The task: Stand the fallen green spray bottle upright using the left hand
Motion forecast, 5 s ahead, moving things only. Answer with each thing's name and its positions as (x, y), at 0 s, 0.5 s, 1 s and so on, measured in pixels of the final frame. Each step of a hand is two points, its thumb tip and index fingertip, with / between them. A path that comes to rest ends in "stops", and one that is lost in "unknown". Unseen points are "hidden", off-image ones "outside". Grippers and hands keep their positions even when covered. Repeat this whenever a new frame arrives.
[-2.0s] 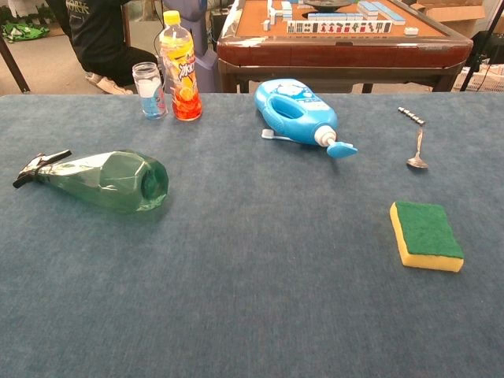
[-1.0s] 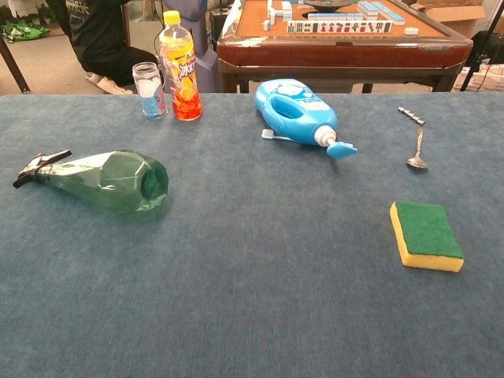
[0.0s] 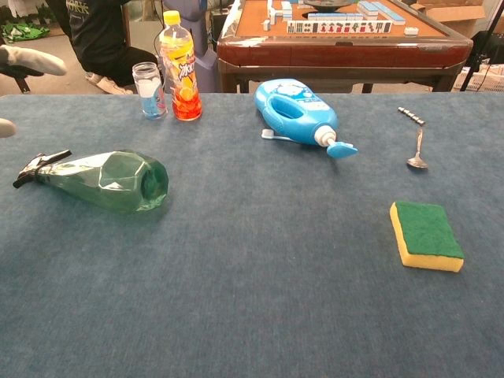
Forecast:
green spray bottle: (99, 180) (99, 180) (98, 181) (90, 189) (68, 204) (35, 210) (28, 211) (28, 211) (35, 213) (52, 217) (58, 219)
left robot hand: (13, 129)/(64, 71) (90, 159)/(133, 112) (126, 179)/(150, 143) (108, 204)/(130, 167) (68, 228)/(99, 188) (21, 221)/(57, 182) (20, 139)/(27, 133) (31, 130)/(8, 149) (55, 155)/(26, 169) (103, 158)/(79, 173) (111, 184)/(100, 171)

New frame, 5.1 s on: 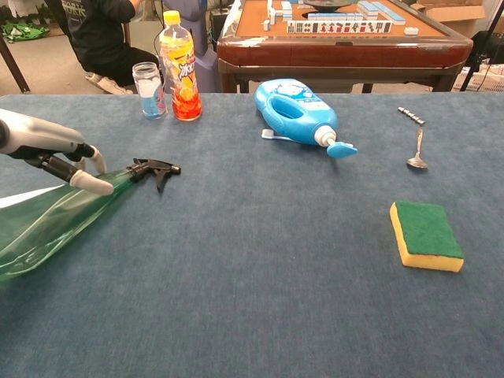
green spray bottle: (59, 219) (59, 218) (51, 208) (43, 190) (43, 193) (43, 191) (43, 191) (43, 191) (45, 189) (62, 164) (119, 111)
left robot hand: (111, 190)/(103, 171) (84, 227)/(122, 161) (14, 225)/(83, 169) (0, 196)/(49, 142) (20, 204)/(77, 146) (65, 199)/(93, 151) (93, 197)/(90, 163) (84, 205)/(83, 169) (73, 205)/(87, 166) (91, 173)/(103, 133) (139, 106)/(136, 61)

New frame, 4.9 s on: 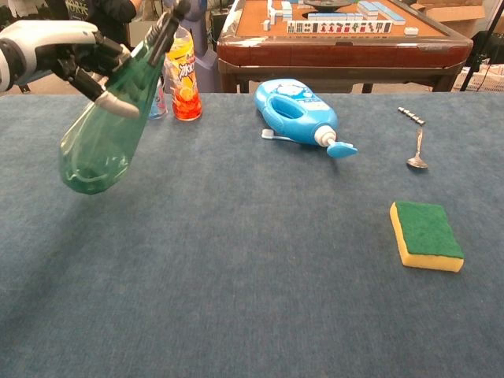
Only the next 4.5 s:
green spray bottle: (113, 114) (139, 96) (138, 100) (127, 101) (121, 98) (123, 97) (120, 97) stops
left robot hand: (137, 114)/(135, 67) (149, 75)/(139, 39) (150, 93)/(137, 50) (140, 97)/(126, 57) (135, 93)/(121, 56) (136, 83)/(122, 52) (108, 79)/(99, 51) (68, 81)/(67, 54) outside outside

